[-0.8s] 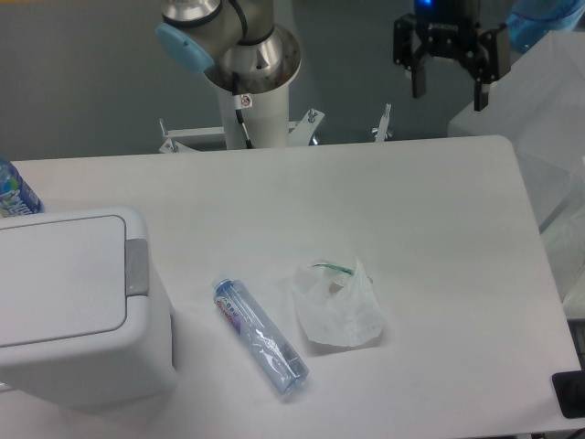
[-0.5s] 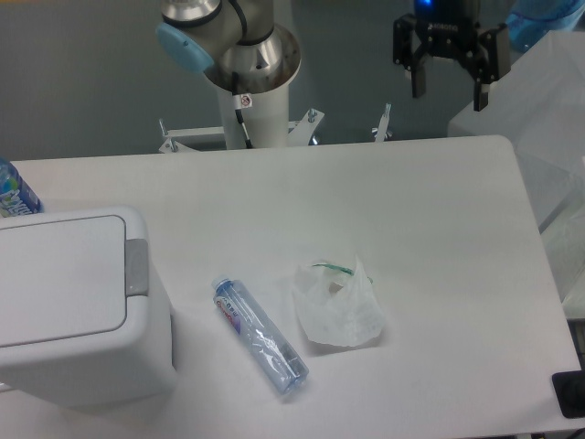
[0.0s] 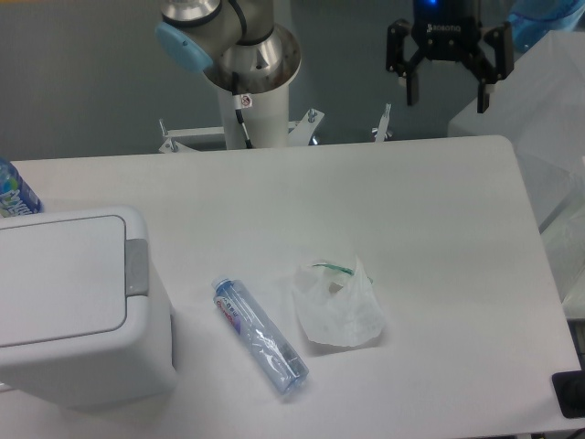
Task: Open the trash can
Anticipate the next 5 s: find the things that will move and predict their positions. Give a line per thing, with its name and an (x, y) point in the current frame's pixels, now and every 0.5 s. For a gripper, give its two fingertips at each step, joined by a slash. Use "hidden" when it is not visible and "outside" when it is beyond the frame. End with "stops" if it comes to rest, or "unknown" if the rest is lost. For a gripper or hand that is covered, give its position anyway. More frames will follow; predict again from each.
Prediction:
gripper: (484, 108)/(419, 102) (459, 134)/(385, 133) (393, 175)/(318, 176) (302, 226)/(229, 222) (262, 266)/(188, 265) (233, 276)/(159, 274) (220, 281)/(147, 279) (220, 281)/(148, 279) (221, 282)/(148, 281) (221, 284)/(150, 283) (240, 277)/(157, 276)

